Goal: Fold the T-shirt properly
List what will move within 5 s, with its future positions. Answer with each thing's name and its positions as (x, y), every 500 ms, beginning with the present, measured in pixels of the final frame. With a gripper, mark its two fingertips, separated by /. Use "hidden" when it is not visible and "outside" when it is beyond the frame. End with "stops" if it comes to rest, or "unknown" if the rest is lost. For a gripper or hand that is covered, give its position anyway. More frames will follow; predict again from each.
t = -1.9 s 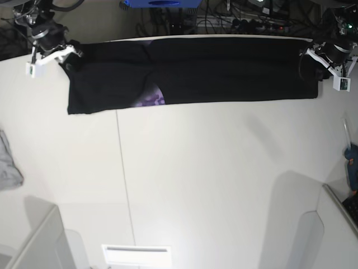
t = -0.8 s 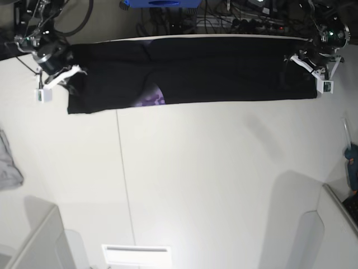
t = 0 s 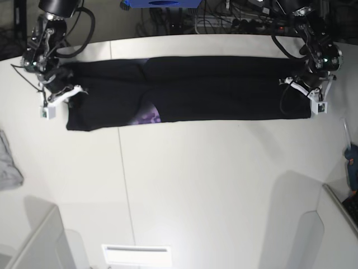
black T-shirt with orange and purple print: (186, 90) (181, 100) (181, 100) (181, 100) (181, 100) (181, 100) (181, 100) (184, 99) (188, 98) (187, 98) (177, 98)
robot's left gripper: (297, 97)/(296, 97) (290, 115)/(290, 115) (303, 123)/(303, 123) (334, 111)/(312, 115) (324, 103)/(302, 111) (312, 107)/(292, 113) (304, 109)/(298, 111) (304, 109)/(302, 110) (310, 106)/(308, 106) (307, 109)/(305, 110) (272, 107)/(270, 107)
robot's right gripper: (75, 109)/(75, 109) (70, 120)/(70, 120) (64, 132)/(64, 132) (61, 131)/(61, 131) (62, 125)/(62, 125) (63, 123)/(63, 123) (65, 122)/(65, 122) stops

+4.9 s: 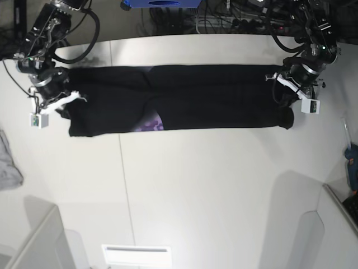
black T-shirt with orange and purple print: (179, 98) (171, 99) (165, 99) (162, 100) (158, 100) (154, 100) (152, 100) (149, 99) stops
robot's left gripper: (280, 107)/(278, 107) (244, 107)/(242, 106) (227, 112)/(225, 111) (206, 113)/(204, 112) (183, 109)/(181, 108) (177, 114)/(175, 113) (167, 110)/(165, 109) (162, 107)/(160, 106) stops

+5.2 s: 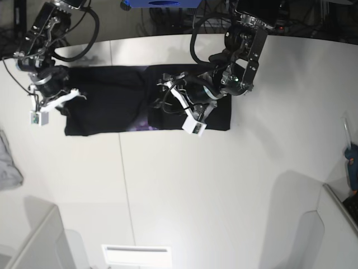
black T-shirt with orange and purple print: (148, 99) (148, 99) (148, 99) (148, 99) (148, 99) (146, 99) (136, 98) (126, 97) (121, 99) (122, 99) (125, 99)
robot's left gripper: (168, 111)/(149, 104) (182, 119)/(170, 115) (267, 105)/(266, 105) (258, 92)/(258, 92) (242, 94)/(242, 94) (229, 96)/(229, 96) (217, 102)/(217, 102) (193, 97)/(193, 97) (181, 96)/(181, 96) stops
robot's right gripper: (68, 119)/(68, 119) (70, 114)/(70, 114) (78, 119)/(63, 113) (70, 111)/(56, 105) (75, 108)/(61, 103) (83, 109)/(69, 104) (75, 106)/(73, 105) (55, 110)/(54, 110) (65, 119)/(64, 119) (72, 120)/(70, 120) (81, 116)/(79, 116)

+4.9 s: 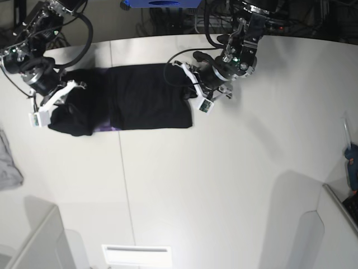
black T-shirt with orange and purple print: (124, 99) (130, 98) (140, 98) (145, 97) (149, 96) (151, 96) (153, 96) (154, 95) (156, 94) (157, 93) (158, 92)
robot's left gripper: (181, 97)/(181, 97) (181, 97)/(181, 97) (181, 97)/(181, 97) (181, 95)/(181, 95) (182, 95)/(182, 95) (182, 95)/(182, 95) (187, 90)/(187, 90) (210, 89)/(210, 89) (259, 91)/(259, 91) (259, 92)/(259, 92) (267, 93)/(267, 93)
robot's right gripper: (79, 117)/(77, 117) (90, 116)/(88, 116) (112, 113)/(111, 113) (137, 112)/(135, 112) (157, 105)/(155, 105) (166, 105)/(165, 106) (174, 103)/(173, 104) (176, 99)/(172, 100) (182, 97)/(170, 100) (203, 108)/(192, 112) (210, 120)/(203, 124)

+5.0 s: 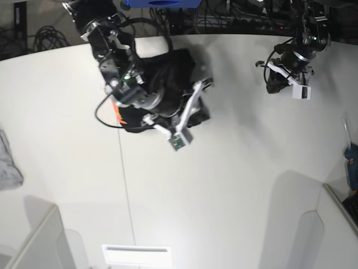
black T-shirt with orange and purple print: (158, 92) (158, 92) (159, 92) (159, 91) (160, 91) (158, 92) (157, 93) (158, 93) (167, 92) (171, 89) (169, 88)
robot's left gripper: (267, 93)/(267, 93) (273, 89)/(273, 89) (273, 89)/(273, 89) (239, 81)/(239, 81) (211, 100)/(188, 87) (198, 99)/(177, 94) (187, 105)/(167, 99) (179, 100)/(176, 99) (191, 105)/(188, 103) (188, 107)/(186, 103) (179, 112)/(179, 108)
robot's right gripper: (210, 120)/(203, 124) (176, 120)/(176, 120) (205, 113)/(205, 113) (167, 135)/(167, 135) (132, 122)/(131, 122) (108, 120)/(108, 120) (104, 117)/(104, 117) (94, 117)/(94, 117) (96, 115)/(96, 115) (84, 106)/(84, 106) (82, 93)/(82, 93)

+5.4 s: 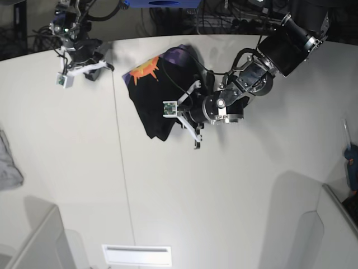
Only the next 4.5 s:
black T-shirt with orange and purple print: (167, 90) (157, 92) (148, 94) (141, 96) (143, 94) stops
robot's left gripper: (176, 113)/(176, 109) (163, 110)/(164, 105) (145, 116)/(146, 112) (141, 119)/(141, 115) (139, 137)/(143, 112) (148, 182)/(140, 142) (206, 130)/(206, 130) (231, 72)/(230, 72) (244, 25)/(244, 25) (256, 0)/(256, 0)
robot's right gripper: (90, 83)/(90, 82) (87, 89)/(87, 89) (105, 83)/(104, 83) (106, 81)/(106, 81) (106, 80)/(106, 80) (106, 76)/(106, 76) (93, 85)/(93, 85) (94, 68)/(94, 68) (87, 19)/(87, 19) outside

